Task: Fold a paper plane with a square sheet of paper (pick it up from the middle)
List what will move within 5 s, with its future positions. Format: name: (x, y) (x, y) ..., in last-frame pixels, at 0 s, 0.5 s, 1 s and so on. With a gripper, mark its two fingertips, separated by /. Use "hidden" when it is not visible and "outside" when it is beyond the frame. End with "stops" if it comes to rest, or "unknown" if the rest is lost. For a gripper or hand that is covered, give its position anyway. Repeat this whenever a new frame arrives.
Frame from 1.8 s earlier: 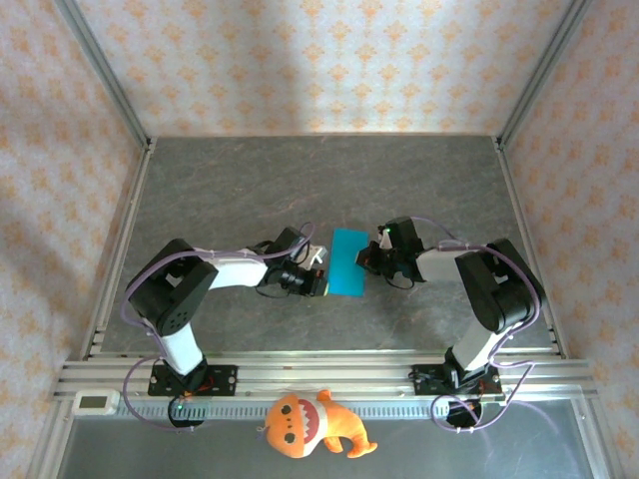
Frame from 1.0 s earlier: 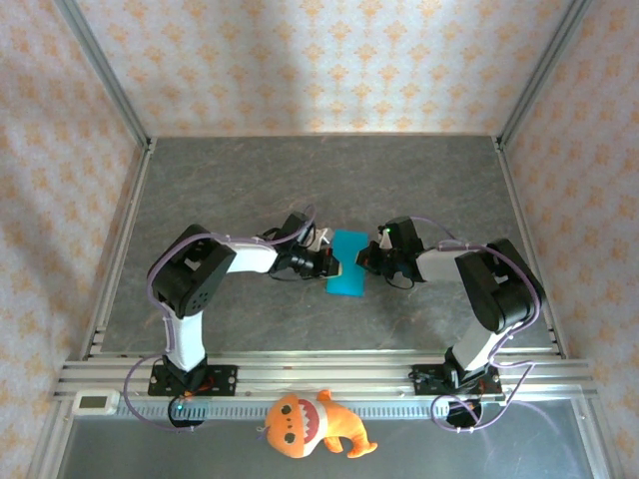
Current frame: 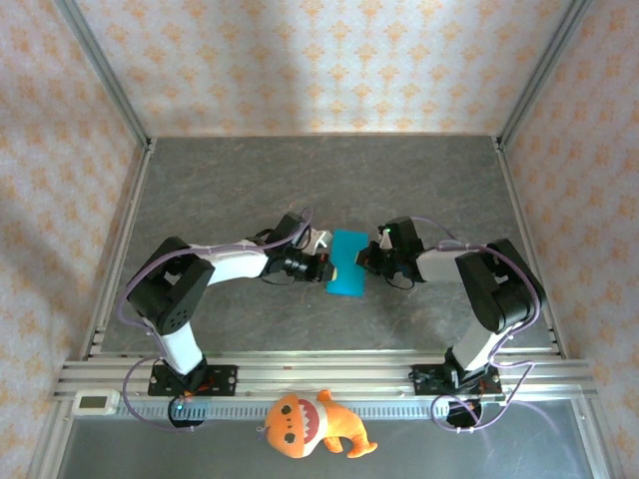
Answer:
robot's left gripper: (335, 277)/(335, 277) (339, 288)/(339, 288) (326, 298)/(326, 298) (321, 260)/(321, 260) (340, 234)/(340, 234) (343, 239)/(343, 239) (341, 243)/(342, 243) (343, 244)/(343, 244) (344, 244)/(344, 244) (345, 244)/(345, 244) (338, 231)/(346, 229)
robot's right gripper: (358, 263)/(358, 263) (358, 263)/(358, 263) (358, 263)/(358, 263) (357, 265)/(358, 265) (364, 261)/(371, 264) (366, 278)/(374, 283) (362, 282)/(370, 288) (359, 269)/(365, 273) stops

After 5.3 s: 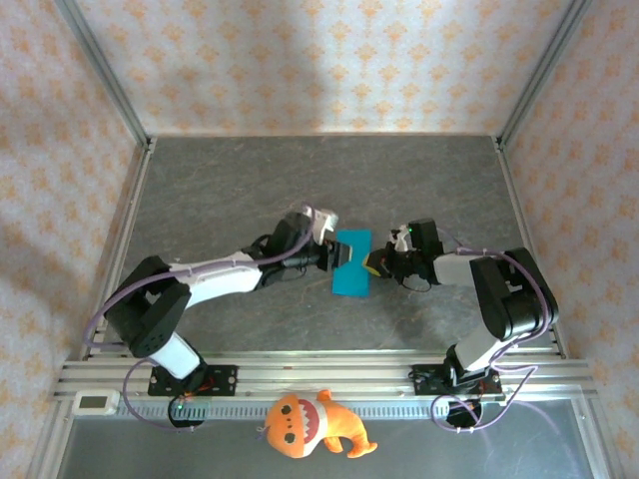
robot's left gripper: (340, 246)/(351, 250) (358, 284)/(374, 304) (347, 273)/(365, 295) (348, 270)/(362, 290) (352, 270)/(363, 287) (354, 277)/(359, 286) (358, 282)/(359, 284) (364, 275)/(364, 275) (367, 277)/(367, 277) (372, 274)/(372, 274) (366, 271)/(368, 272)
robot's right gripper: (363, 265)/(364, 265) (364, 265)/(364, 265) (364, 265)/(364, 265) (364, 266)/(364, 266) (364, 266)/(364, 266) (363, 266)/(364, 267) (363, 264)/(366, 269) (394, 247)/(401, 253) (388, 268)/(389, 269) (376, 280)/(376, 280) (375, 281)/(376, 282)

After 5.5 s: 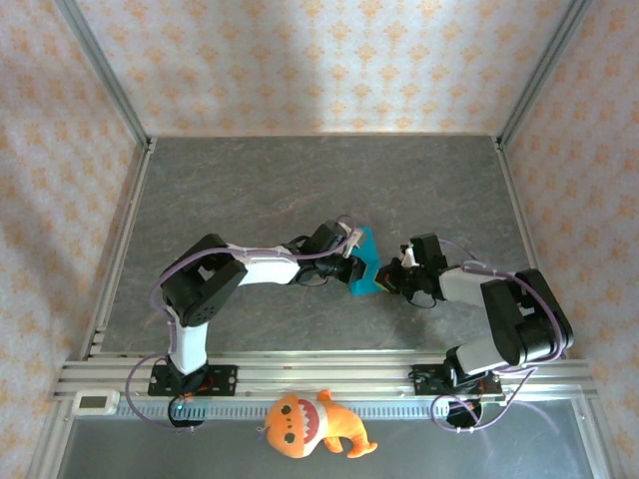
robot's right gripper: (375, 281)/(375, 281) (375, 281)/(376, 281) (375, 281)/(375, 281) (375, 281)/(375, 281) (375, 281)/(375, 281) (375, 280)/(375, 280) (375, 280)/(375, 280) (374, 278)/(375, 278) (366, 263)/(366, 263) stops

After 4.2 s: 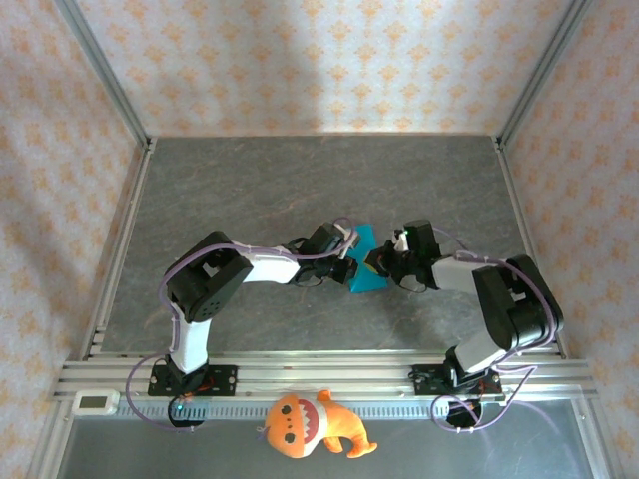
robot's left gripper: (354, 269)/(355, 269) (353, 268)/(354, 269) (353, 268)/(354, 269) (353, 268)/(354, 269) (353, 268)/(354, 269) (354, 268)/(355, 268) (354, 268)/(355, 268) (354, 268)/(355, 268) (353, 267)/(355, 268) (343, 254)/(351, 257) (364, 272)/(365, 272)
robot's right gripper: (364, 262)/(364, 263) (363, 264)/(363, 265) (365, 266)/(366, 266) (370, 259)/(370, 259) (373, 255)/(373, 255) (378, 254)/(378, 254) (379, 249)/(379, 249) (366, 262)/(366, 262) stops

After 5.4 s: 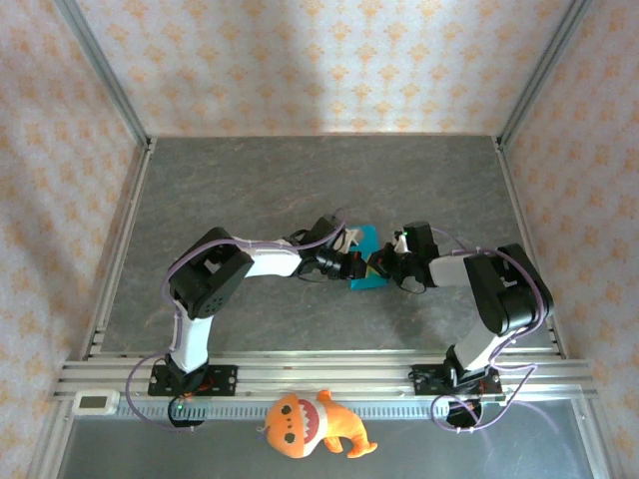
robot's left gripper: (367, 274)/(367, 274) (364, 276)/(364, 276) (359, 282)/(359, 282) (363, 278)/(363, 278) (363, 281)/(363, 281) (356, 288)/(356, 288) (346, 295)/(346, 295) (362, 278)/(362, 278) (354, 286)/(354, 286) stops

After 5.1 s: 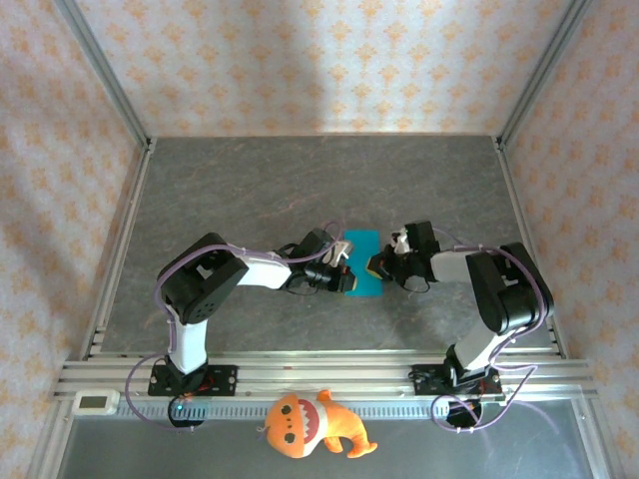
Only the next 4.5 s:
robot's left gripper: (354, 286)/(354, 286) (354, 286)/(354, 286) (354, 286)/(354, 286) (354, 286)/(354, 286) (352, 286)/(352, 286) (364, 279)/(364, 279) (351, 291)/(351, 291) (346, 291)/(346, 291) (363, 261)/(363, 261) (354, 269)/(354, 269)
robot's right gripper: (367, 269)/(367, 269) (374, 261)/(374, 261) (388, 254)/(388, 254) (365, 263)/(365, 263) (369, 268)/(369, 268) (369, 268)/(369, 268) (370, 268)/(370, 268) (370, 268)/(370, 268) (377, 263)/(381, 267) (373, 279)/(381, 285)

